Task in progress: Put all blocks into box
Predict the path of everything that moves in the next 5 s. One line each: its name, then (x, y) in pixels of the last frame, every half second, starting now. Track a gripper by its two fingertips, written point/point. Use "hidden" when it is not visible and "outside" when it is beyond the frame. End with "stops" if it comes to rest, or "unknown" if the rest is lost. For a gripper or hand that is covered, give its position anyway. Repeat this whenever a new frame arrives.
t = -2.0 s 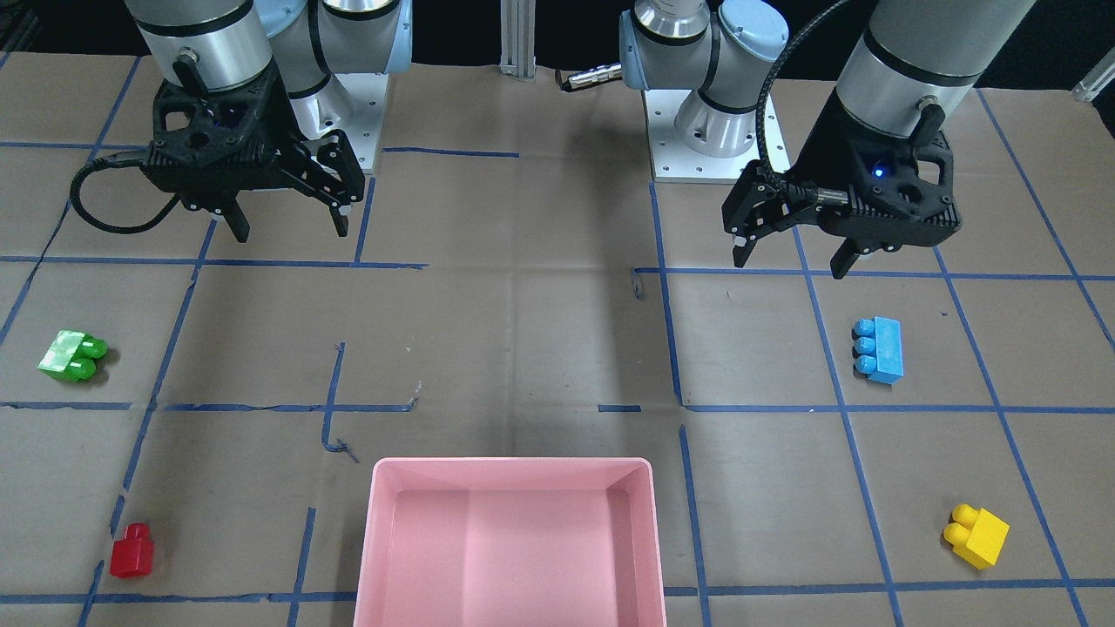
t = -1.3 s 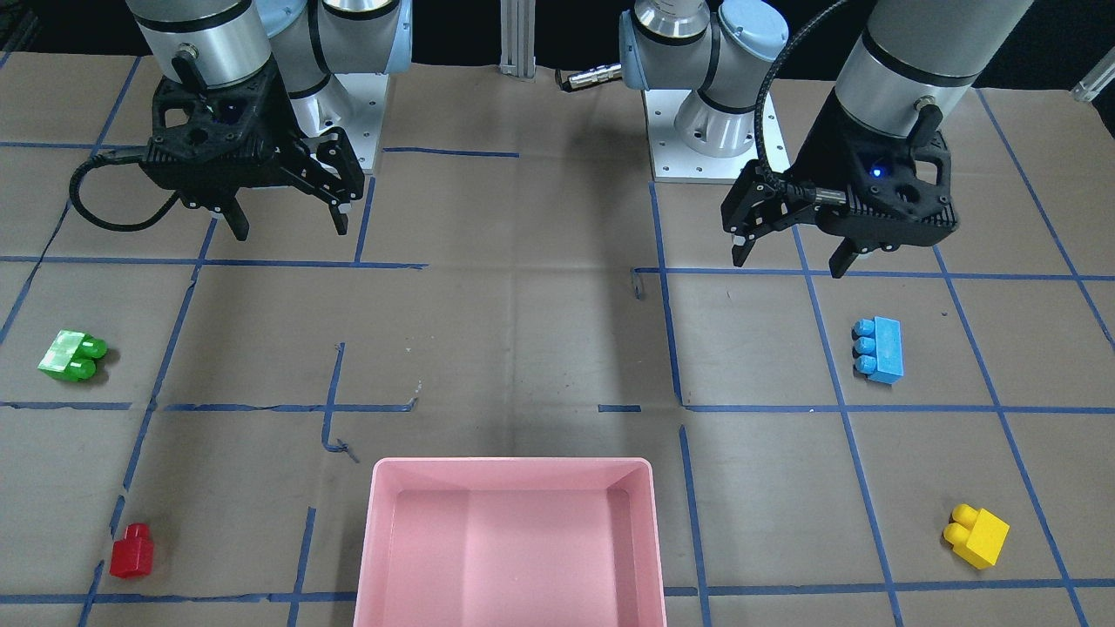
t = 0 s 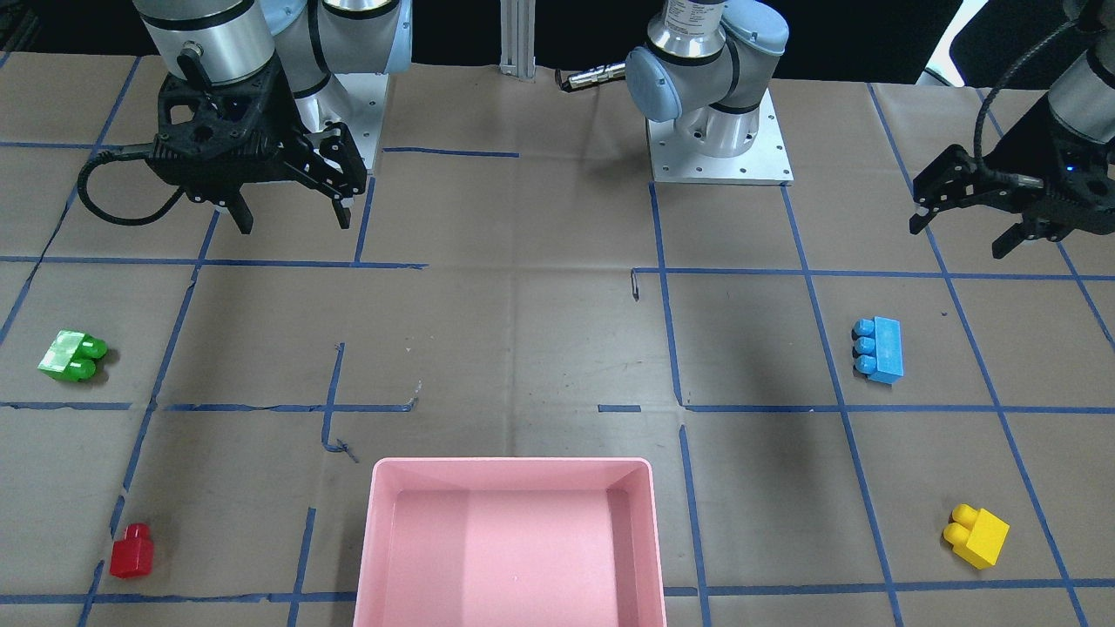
robot's left gripper: (988, 255)/(912, 233) (1017, 255)/(949, 232) (983, 306)/(920, 289) (945, 349)/(885, 333) (915, 366)/(857, 350) (906, 376)/(850, 359) (900, 365)/(845, 349) (900, 356)/(849, 342) (897, 358)/(849, 344) (886, 358)/(854, 349) (879, 358)/(867, 354)
robot's right gripper: (344, 226)/(255, 230) (325, 240)/(236, 243) (188, 240)/(90, 248) (88, 264)/outside (91, 300)/(14, 300) (81, 341)/(11, 334) (69, 363)/(2, 353) (86, 370)/(22, 360) (94, 365)/(34, 355) (101, 364)/(42, 354) (104, 363)/(48, 354)

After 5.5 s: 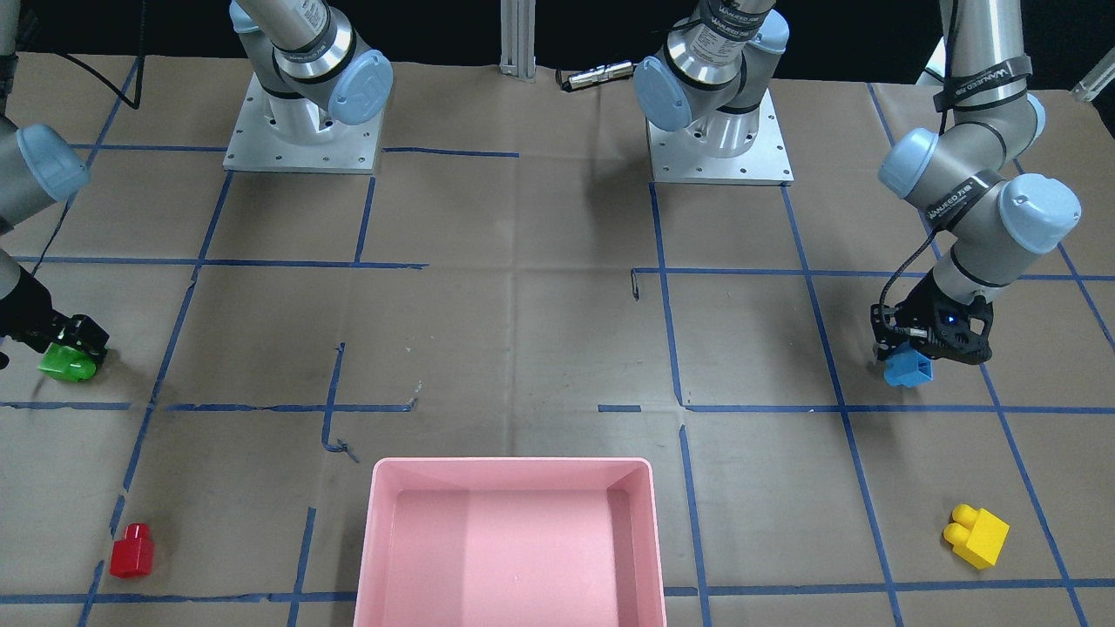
blue block: (906, 364) (933, 409) (959, 454) (878, 503) (739, 553) (599, 603) (589, 605) (584, 606) stops
green block: (68, 361) (39, 366) (10, 372) (16, 403) (41, 446) (65, 490) (202, 521) (344, 551) (485, 582) (481, 588) (469, 594)
robot's left gripper: (890, 360)/(881, 357) (937, 369)/(927, 366) (959, 421)/(946, 418) (840, 516)/(826, 514) (635, 560)/(621, 561) (578, 574)/(564, 574) (601, 581)/(540, 586) (739, 560)/(652, 570) (932, 530)/(848, 531) (1059, 509)/(979, 491) (1113, 493)/(1036, 444)
robot's right gripper: (102, 357)/(48, 347) (99, 353)/(59, 346) (55, 359)/(11, 352) outside outside (110, 476)/(41, 494) (216, 503)/(152, 529) (397, 547)/(337, 578) (521, 561)/(468, 590) (534, 546)/(454, 588) (438, 529)/(351, 559)

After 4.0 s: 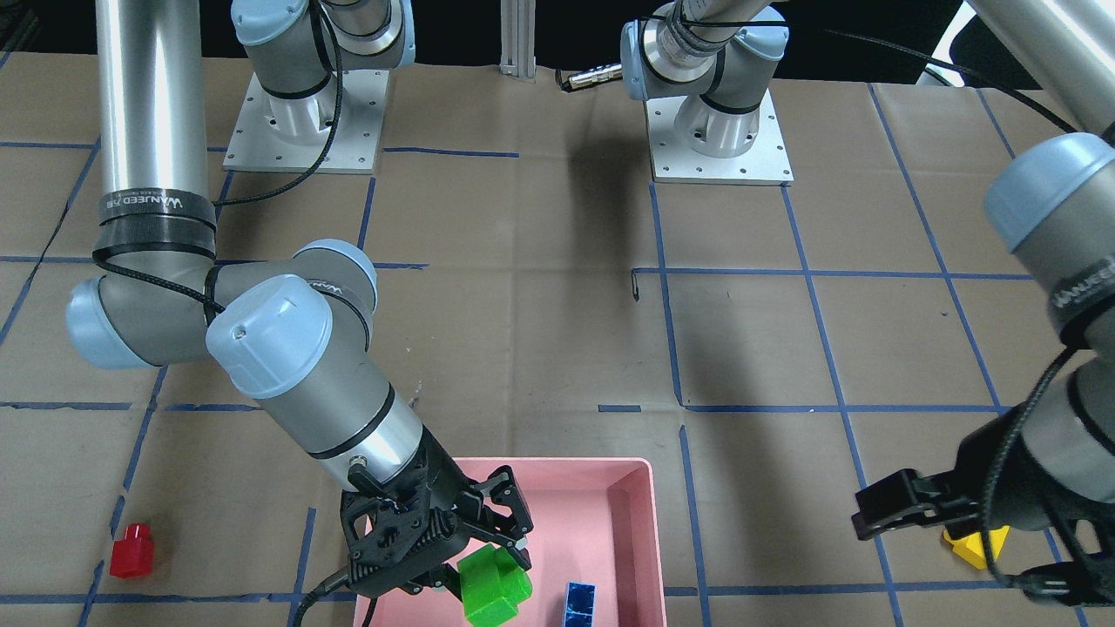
green block: (493, 583) (481, 589) (468, 594) (460, 597) stops
red block: (131, 552) (131, 552) (131, 552) (131, 552) (131, 552) (131, 552) (131, 552) (131, 552) (131, 554) (147, 554) (202, 548)
robot's left gripper: (942, 530)/(858, 529) (1064, 507)/(984, 487) (1113, 494)/(1037, 444) (1082, 522)/(1012, 468) (1026, 543)/(964, 493) (998, 544)/(938, 497) (1005, 554)/(943, 508) (1008, 563)/(948, 518) (1002, 560)/(956, 525) stops
robot's right gripper: (522, 561)/(469, 590) (533, 545)/(453, 587) (426, 526)/(339, 555) (241, 504)/(148, 516) (171, 529)/(83, 533) (171, 564)/(89, 568) (172, 556)/(97, 559) (169, 549)/(106, 550) (165, 548)/(116, 549) (148, 550)/(121, 550) (176, 542)/(143, 544)

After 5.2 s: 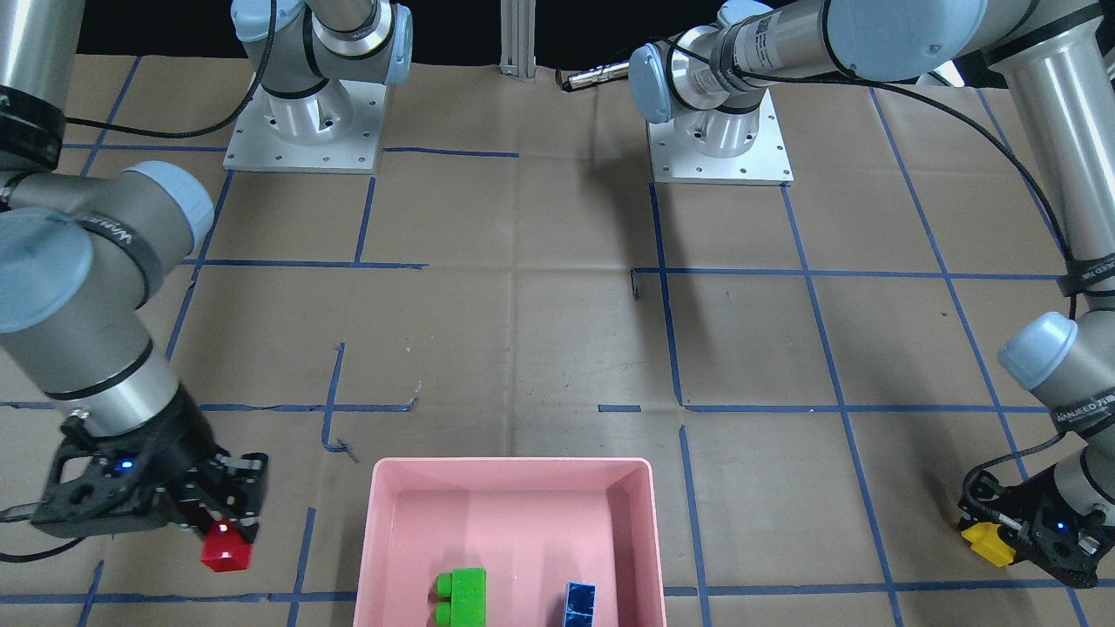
blue block: (578, 606) (578, 606) (578, 606) (591, 614) (598, 620) stops
red block: (225, 545) (335, 555) (446, 566) (534, 568) (562, 566) (563, 564) hidden hidden hidden (563, 564) (563, 564)
yellow block: (990, 540) (1013, 559) (1035, 578) (966, 602) (809, 612) (631, 613) (577, 608) (528, 603) (509, 601) stops
robot's left gripper: (1004, 557)/(962, 527) (1042, 565)/(994, 533) (1080, 593)/(1024, 556) (994, 623)/(935, 589) outside/(772, 607) (658, 611)/(600, 605) (596, 623)/(536, 625) (611, 616)/(526, 620) (712, 529)/(620, 523) (813, 375)/(723, 360) (811, 305)/(724, 290)
robot's right gripper: (249, 535)/(217, 539) (408, 530)/(378, 533) (478, 549)/(449, 551) (488, 553)/(416, 560) (377, 497)/(288, 507) (321, 325)/(231, 335) (307, 210)/(218, 213) (339, 183)/(251, 189) (341, 200)/(252, 207) (347, 209)/(259, 216) (355, 209)/(269, 214)

